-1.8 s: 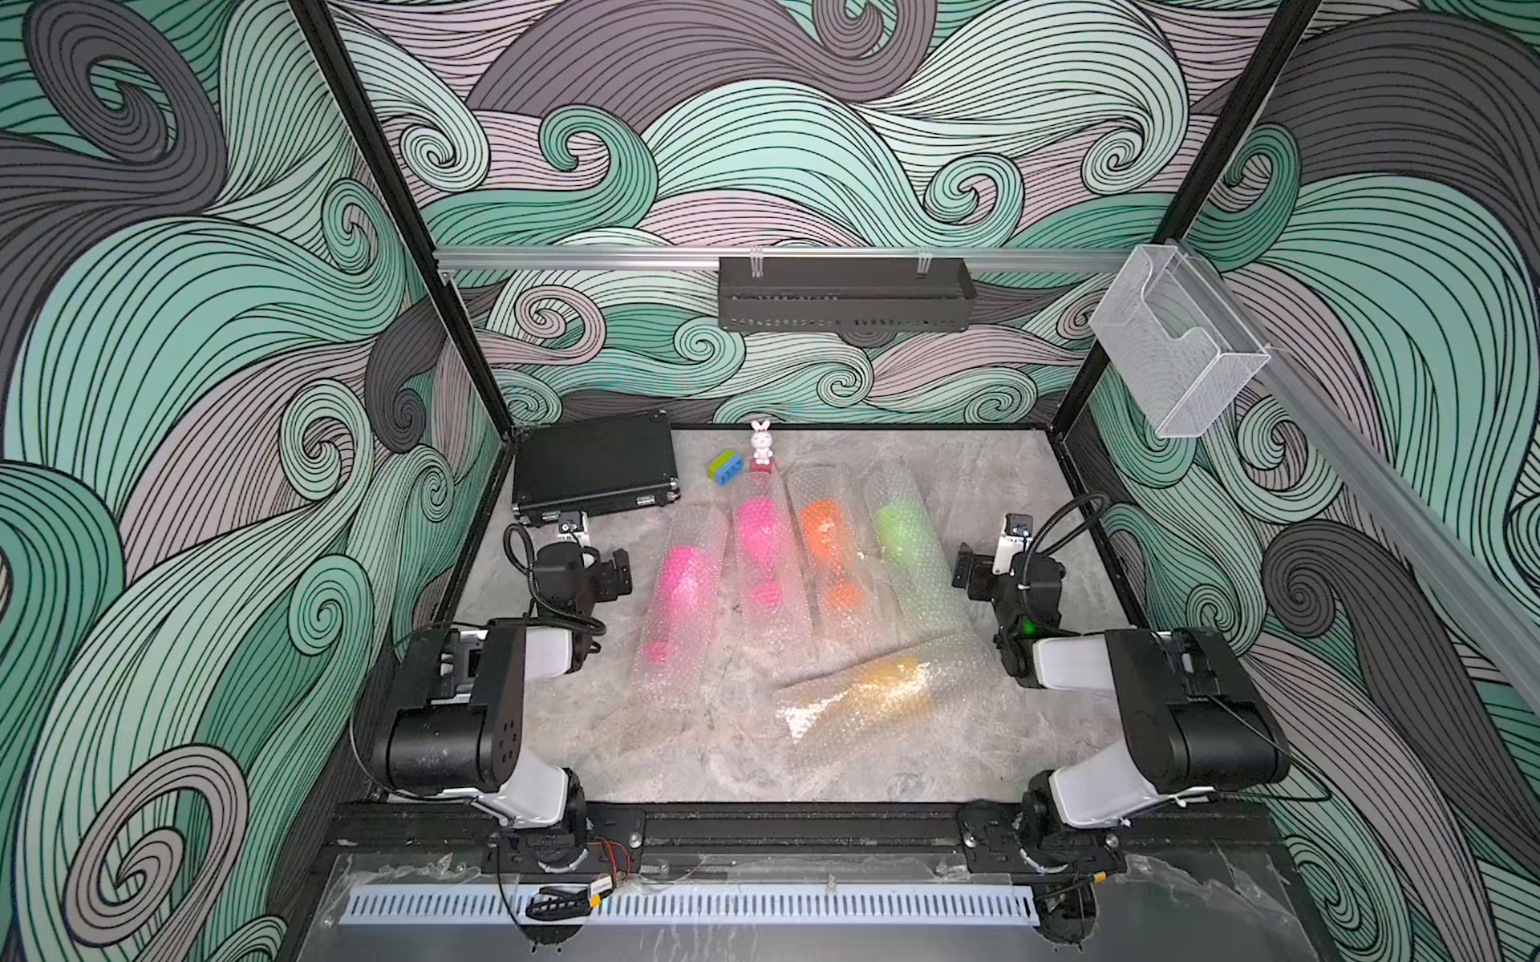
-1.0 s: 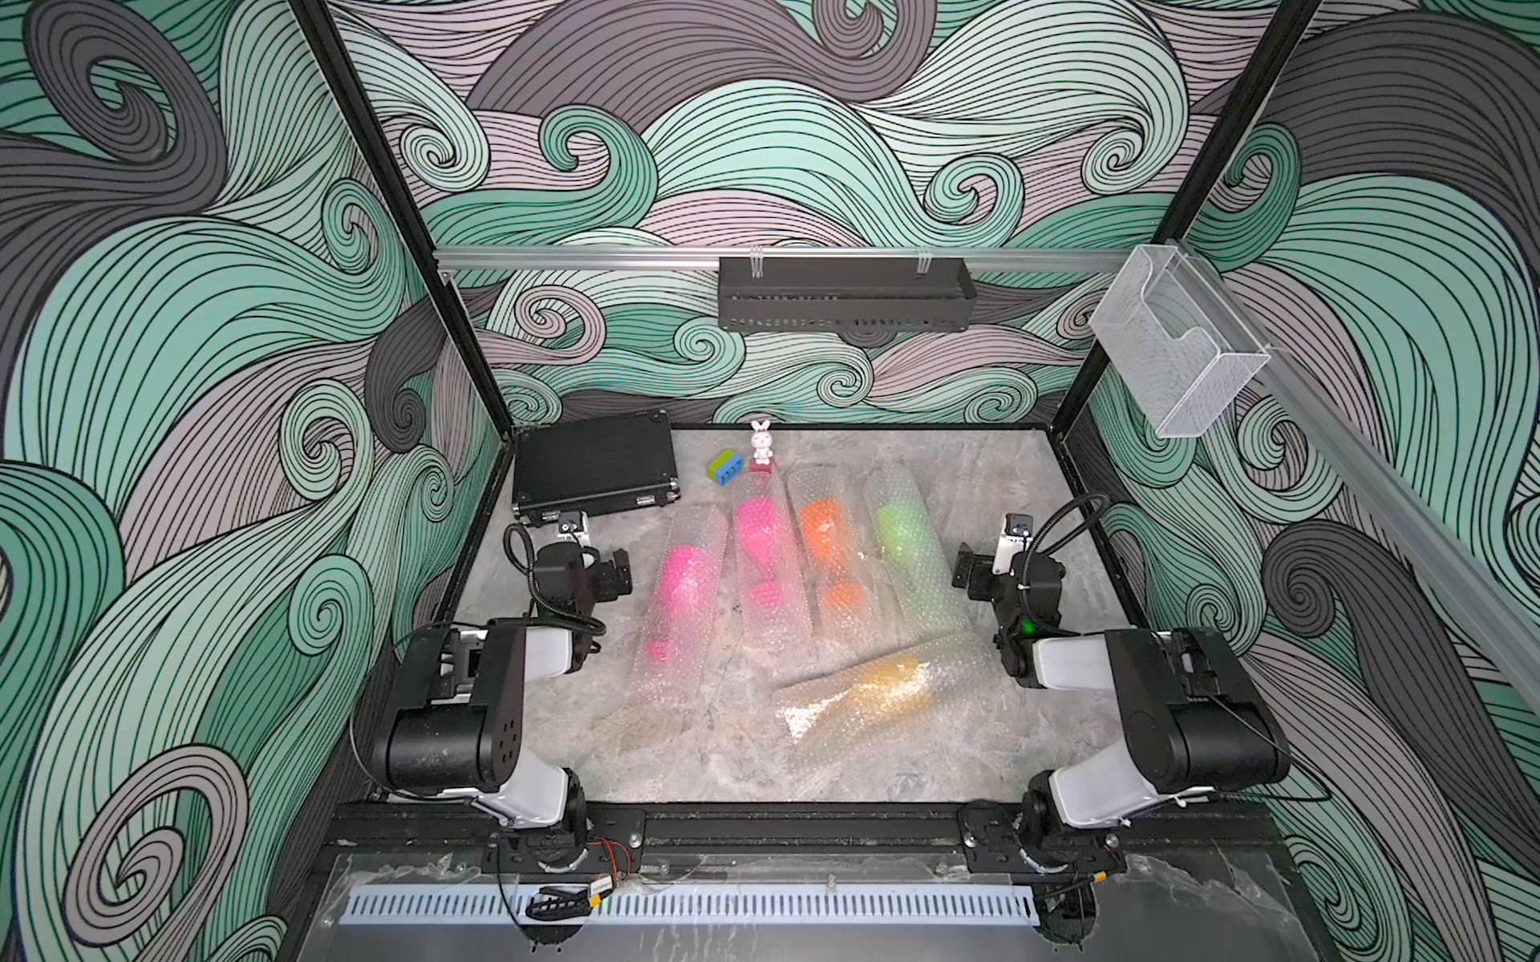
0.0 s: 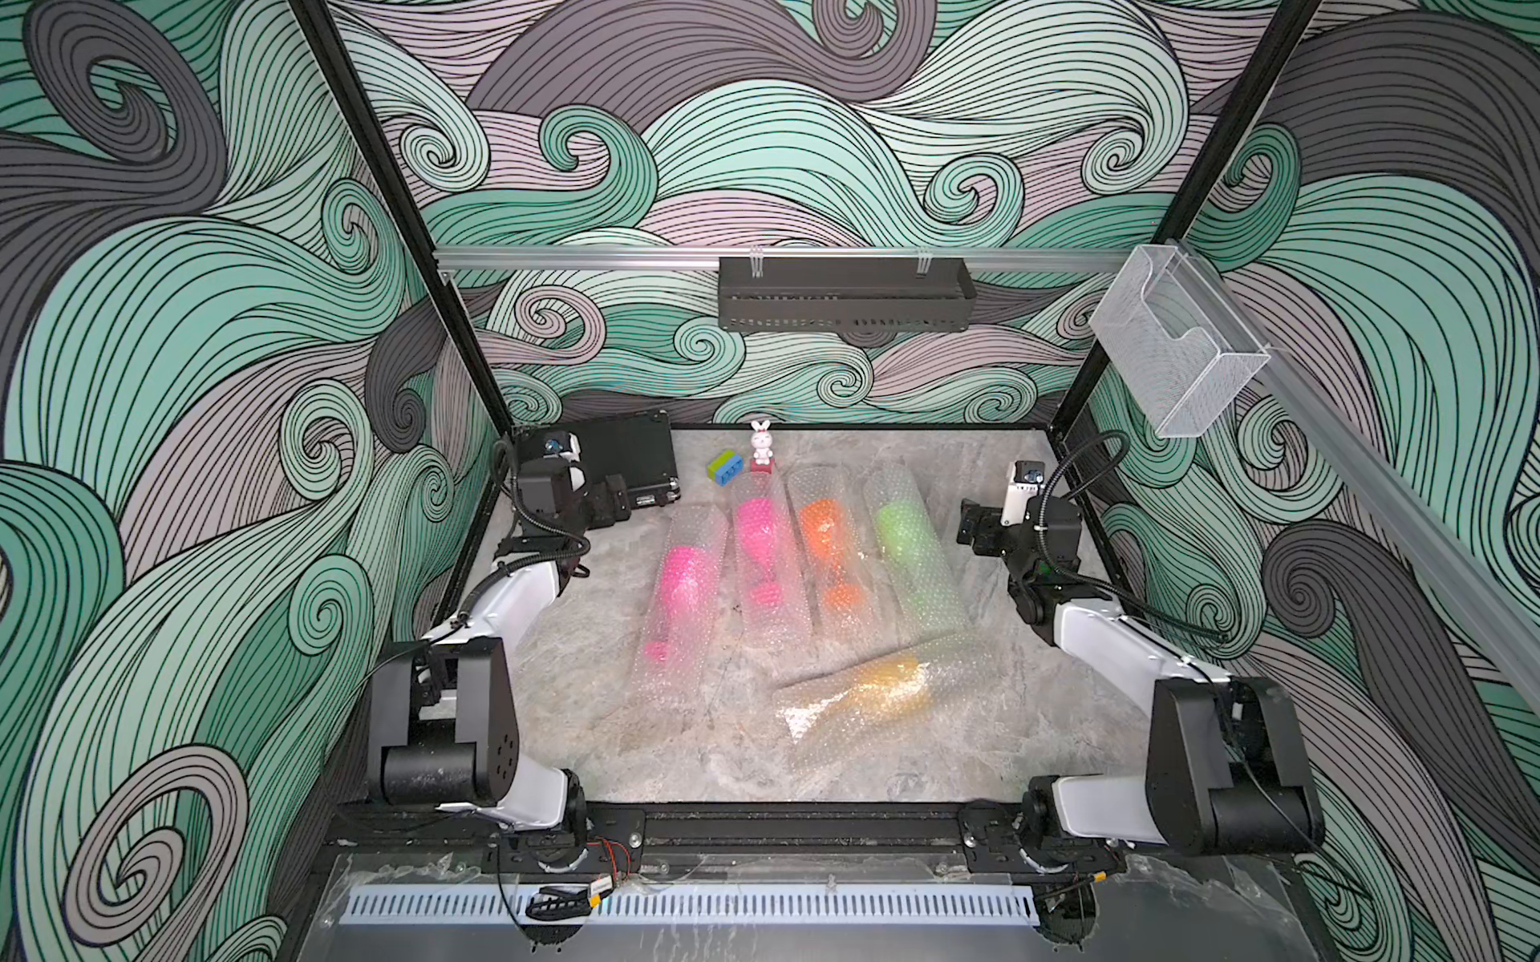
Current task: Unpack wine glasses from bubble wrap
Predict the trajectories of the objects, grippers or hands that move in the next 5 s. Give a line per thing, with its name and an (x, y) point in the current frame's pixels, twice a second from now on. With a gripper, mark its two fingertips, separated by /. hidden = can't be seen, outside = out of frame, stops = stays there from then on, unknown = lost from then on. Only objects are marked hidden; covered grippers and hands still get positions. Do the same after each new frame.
robot's left gripper: (567, 493)/(622, 484) (633, 491)/(678, 475) (693, 506)/(734, 490) (728, 515)/(768, 500) (763, 497)/(802, 484) (819, 499)/(858, 489) (869, 545)/(902, 533) (889, 564)/(920, 553) (876, 573)/(904, 567) (887, 575)/(893, 573) (890, 573)/(892, 573)
robot's right gripper: (964, 503)/(1021, 507) (920, 524)/(975, 524) (907, 561)/(954, 555) (910, 570)/(940, 565) (921, 565)/(932, 564) (922, 553)/(927, 555) (923, 566)/(928, 568) (923, 565)/(928, 568) stops

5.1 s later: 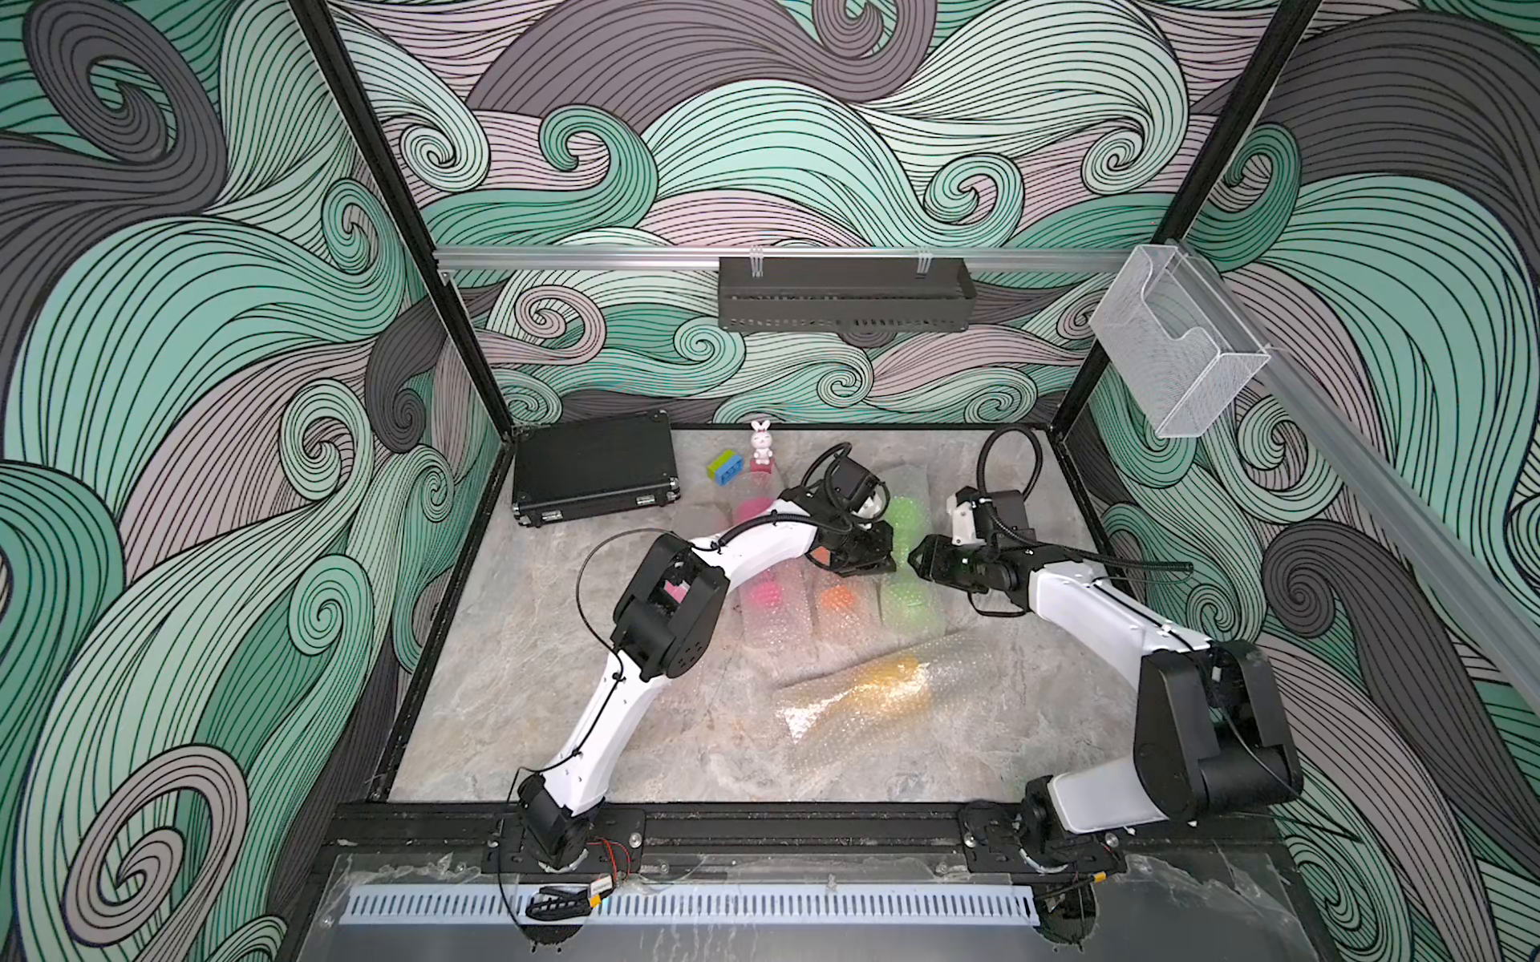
green wine glass: (905, 548) (905, 548) (905, 548) (907, 551) (907, 551) (906, 551) (903, 552) (901, 553) (898, 555) (929, 557) (954, 558)
bubble wrap sheet of the green glass: (907, 551) (907, 551) (907, 551) (910, 553) (910, 553) (910, 553) (910, 554) (910, 556) (910, 557) (937, 561) (955, 563)
robot's right gripper: (910, 558)/(935, 565) (924, 551)/(950, 557) (914, 558)/(942, 562) (914, 541)/(941, 545) (909, 540)/(936, 543) (907, 527)/(932, 533) (906, 526)/(929, 532) (936, 556)/(962, 564) (933, 577)/(954, 585) (976, 581)/(998, 593) (1007, 576)/(1030, 591)

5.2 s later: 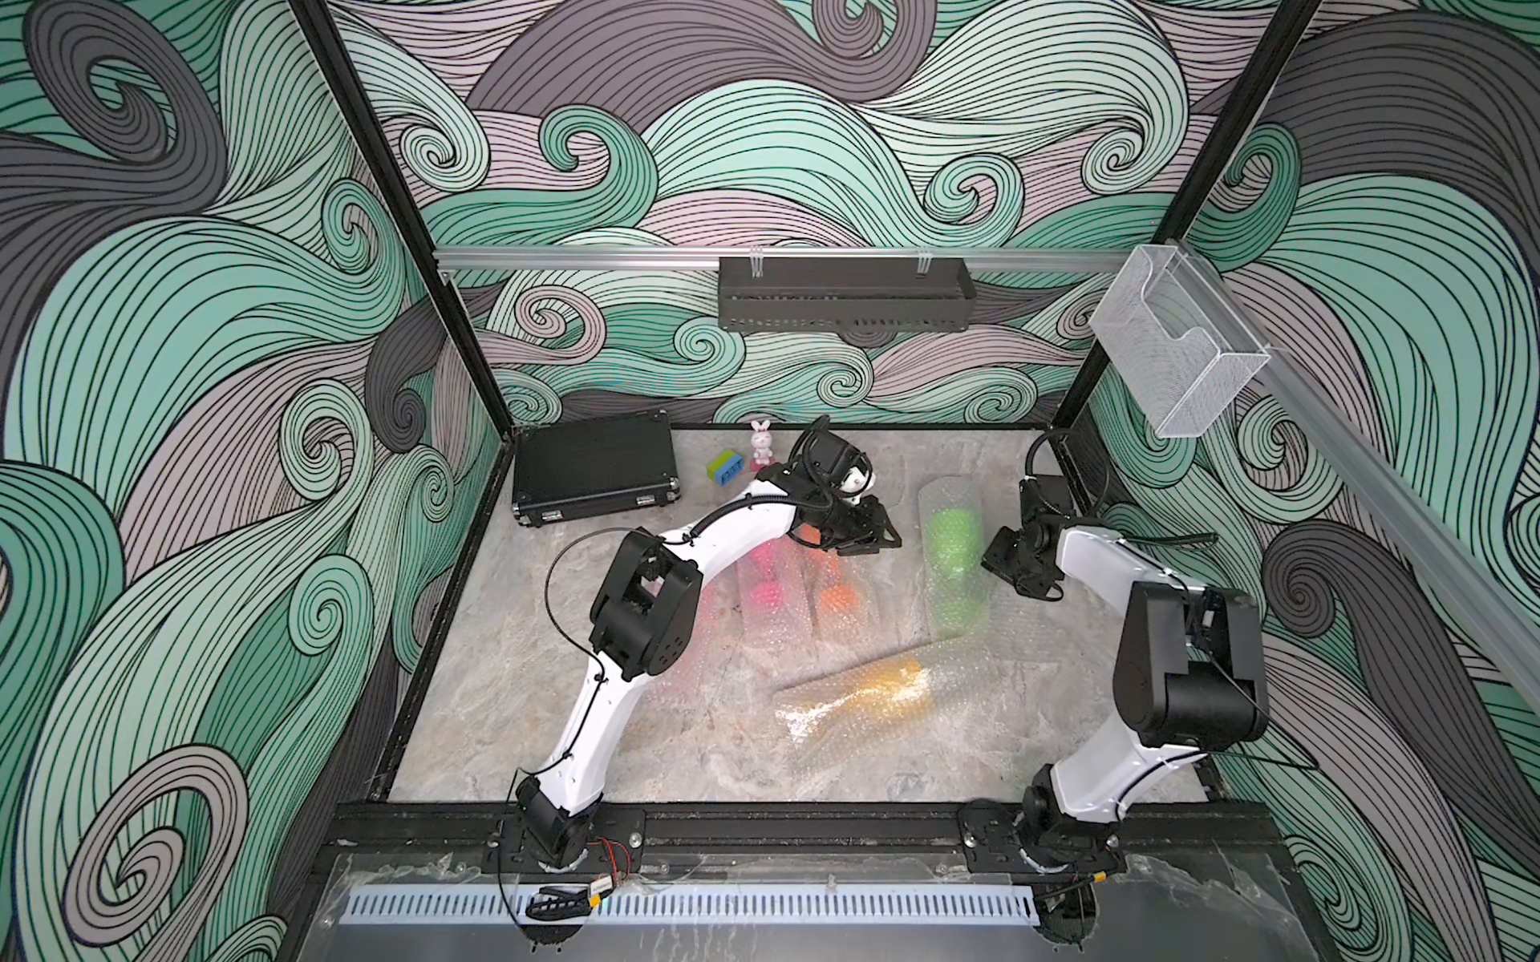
green wine glass: (955, 558) (934, 556) (924, 556) (921, 554) (919, 551) (919, 549) (919, 542) (926, 526) (918, 497) (886, 506) (876, 502)
robot's left gripper: (880, 549)/(900, 543) (877, 547)/(897, 541) (869, 547)/(895, 539) (863, 550)/(889, 544) (855, 555)/(879, 551) (854, 548)/(878, 543) (850, 541)/(874, 535) (841, 520)/(863, 512) (826, 497)/(848, 487) (824, 469)/(845, 454) (832, 477)/(849, 465)
robot's right gripper: (990, 563)/(1013, 579) (949, 542)/(971, 555) (908, 519)/(925, 535) (907, 521)/(925, 536) (919, 556)/(941, 565) (906, 575)/(927, 582) (910, 579)/(919, 582) (916, 565)/(923, 568) (910, 527)/(917, 526) (888, 542)/(895, 538) (881, 533)/(889, 527)

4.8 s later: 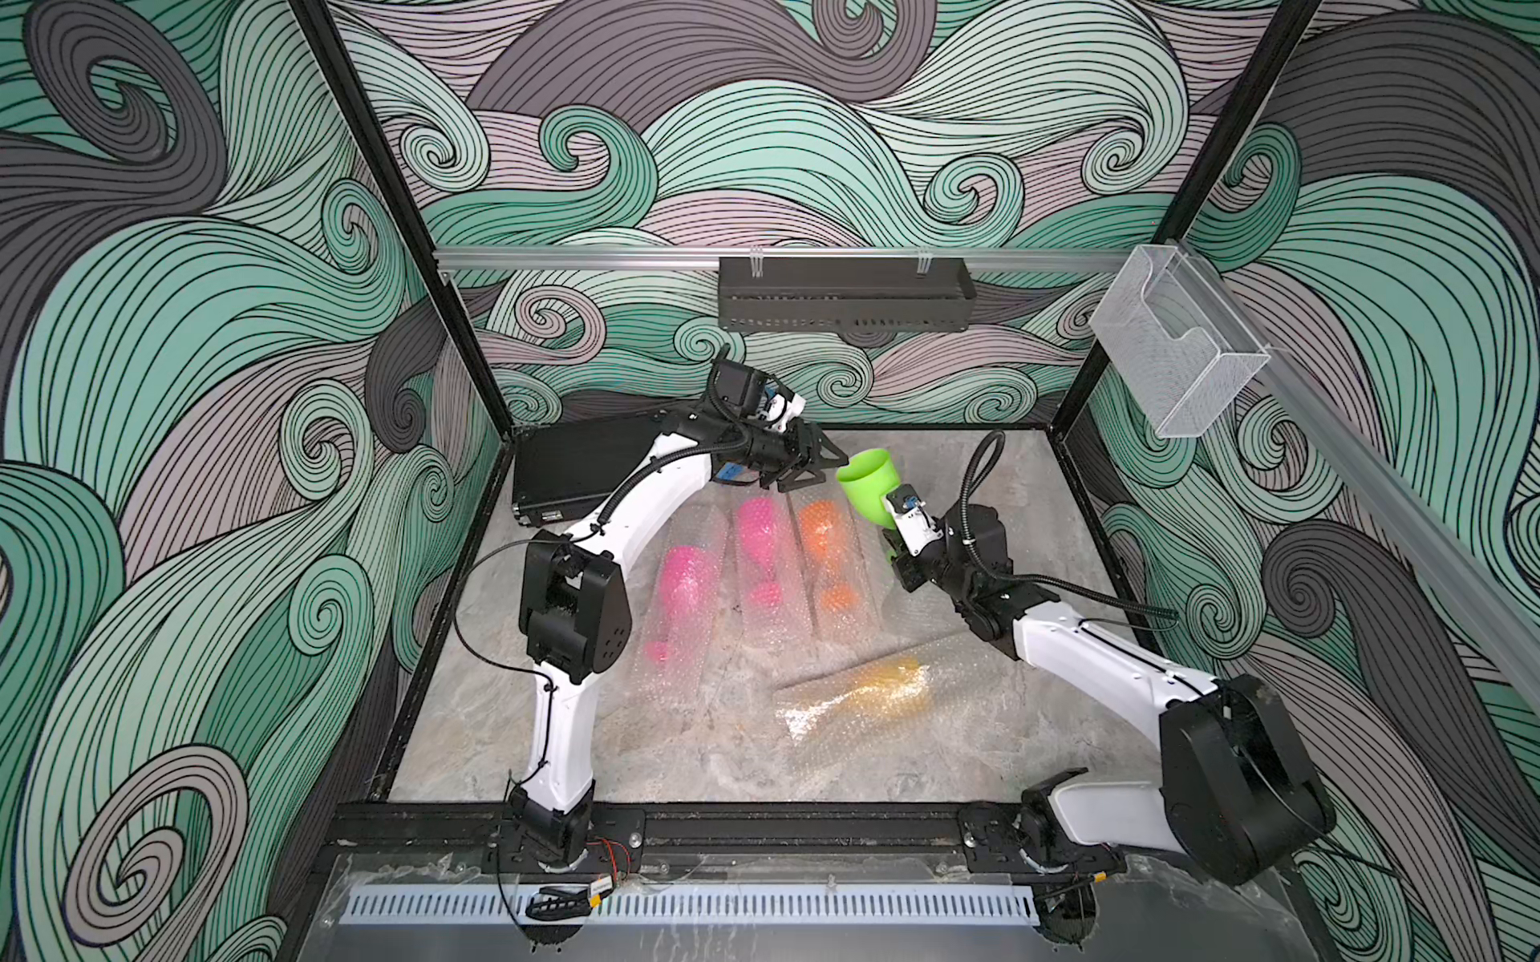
green wine glass: (878, 500) (871, 503) (866, 505) (862, 503) (792, 451) (650, 452) (550, 502) (560, 523) stops
robot's left gripper: (827, 477)/(847, 462) (839, 484)/(846, 479) (832, 491)/(833, 491) (827, 484)/(828, 484) (751, 438)/(752, 437) (607, 442)/(609, 441) (503, 499)/(504, 498) (523, 517)/(525, 516) (510, 511)/(511, 510) (509, 517)/(520, 512) (491, 485)/(524, 470)
robot's right gripper: (884, 532)/(890, 527) (881, 532)/(889, 526) (878, 536)/(889, 527) (860, 544)/(893, 513) (857, 511)/(896, 480) (851, 500)/(890, 477) (851, 502)/(890, 484) (851, 508)/(890, 490) (851, 513)/(890, 495) stops

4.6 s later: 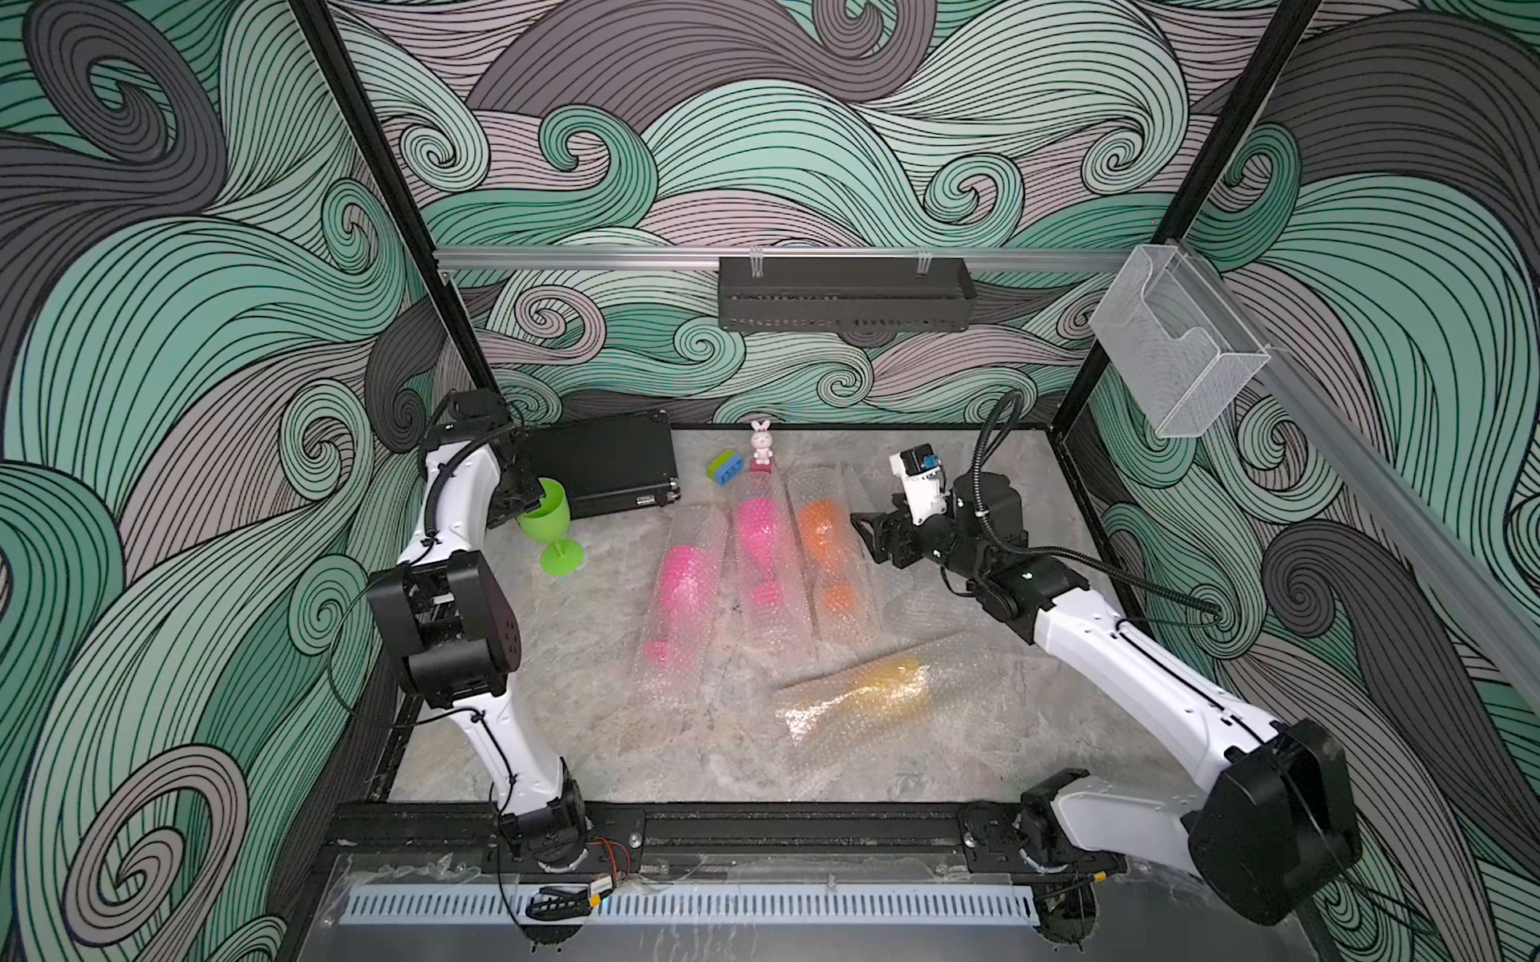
robot's left gripper: (505, 519)/(526, 509) (500, 466)/(537, 451) (638, 463)/(671, 451) (723, 504)/(751, 491) (750, 518)/(777, 505) (757, 524)/(783, 511) (760, 525)/(785, 512) (796, 545)/(821, 533) (813, 560)/(839, 551) (821, 575)/(842, 571) (831, 574)/(833, 574)
robot's right gripper: (853, 517)/(892, 499) (858, 519)/(898, 505) (865, 540)/(899, 532) (839, 553)/(871, 544) (839, 555)/(867, 546) (833, 557)/(863, 547) (838, 562)/(864, 552) (847, 563)/(857, 559) (854, 574)/(859, 573) stops

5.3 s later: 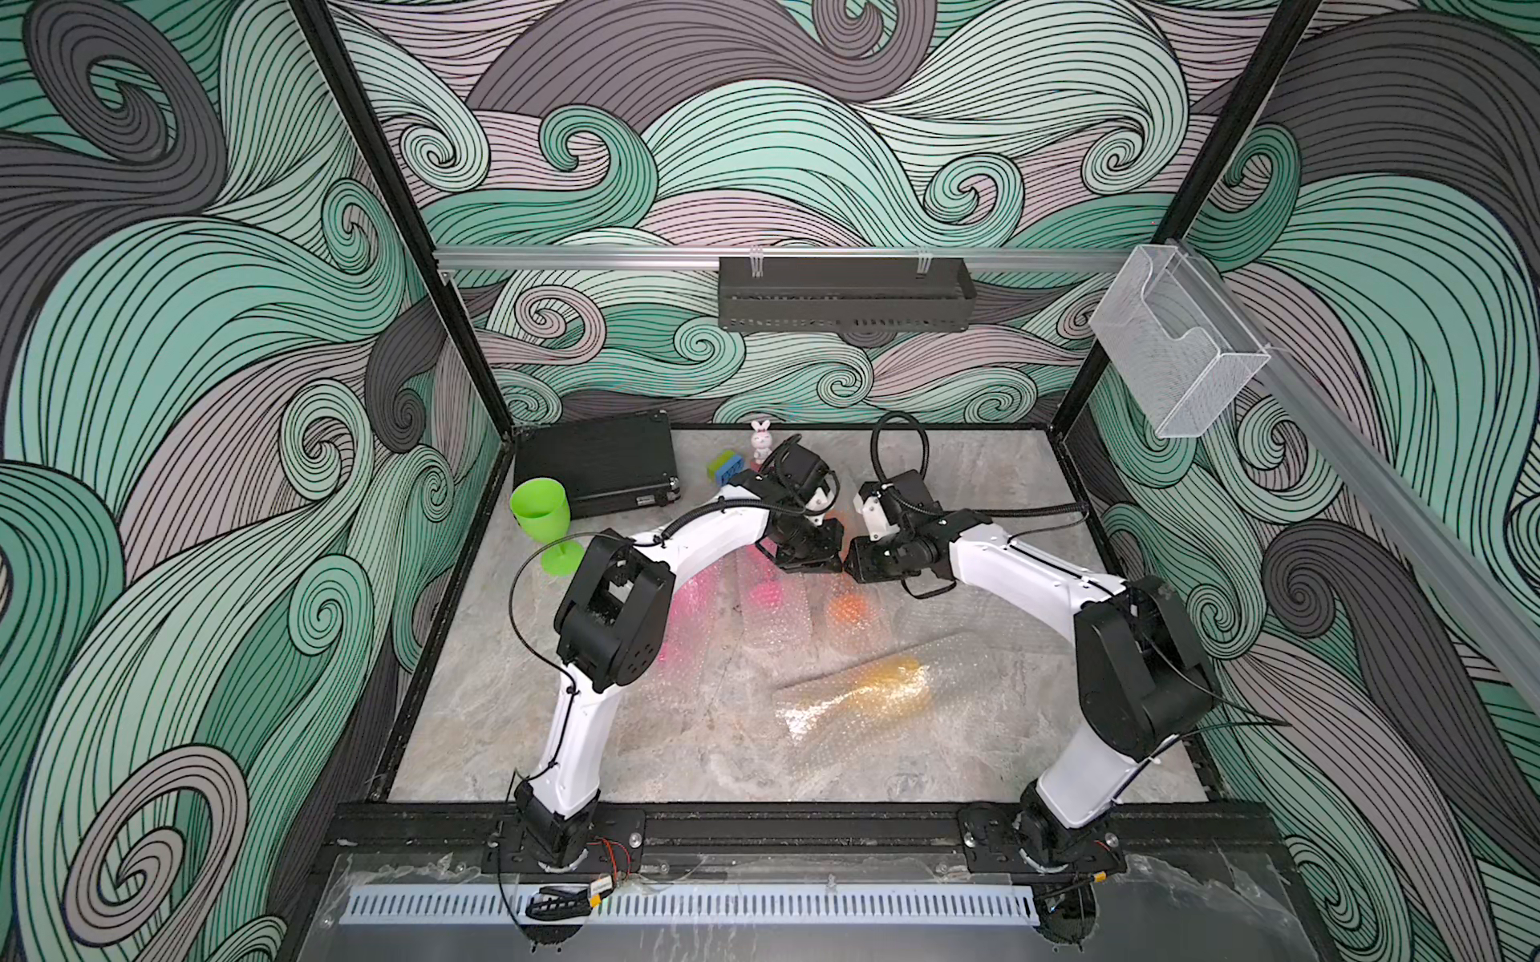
orange wine glass: (840, 558) (837, 560) (837, 559) (837, 557) (837, 556) (835, 552) (837, 539) (843, 522) (861, 521) (894, 546) (904, 549)
bubble wrap sheet of the orange glass: (840, 560) (840, 563) (840, 561) (840, 560) (842, 558) (840, 554) (843, 544) (853, 529) (870, 533) (889, 552) (898, 557)
robot's left gripper: (839, 570)/(840, 570) (837, 572)/(839, 572) (837, 572)/(839, 572) (838, 571)/(840, 571) (837, 570)/(839, 570) (829, 579)/(831, 579) (821, 562)/(822, 562) (829, 543)/(830, 543) (846, 534)/(847, 534) (880, 556)/(881, 556) (896, 553)/(897, 553)
robot's right gripper: (845, 566)/(863, 565) (850, 556)/(868, 554) (845, 560)/(864, 557) (841, 545)/(860, 543) (840, 536)/(851, 537) (842, 525)/(844, 526) (842, 507)/(844, 507) (877, 483)/(878, 484) (898, 495)/(900, 496) (919, 510)/(921, 510) (961, 519)/(962, 520)

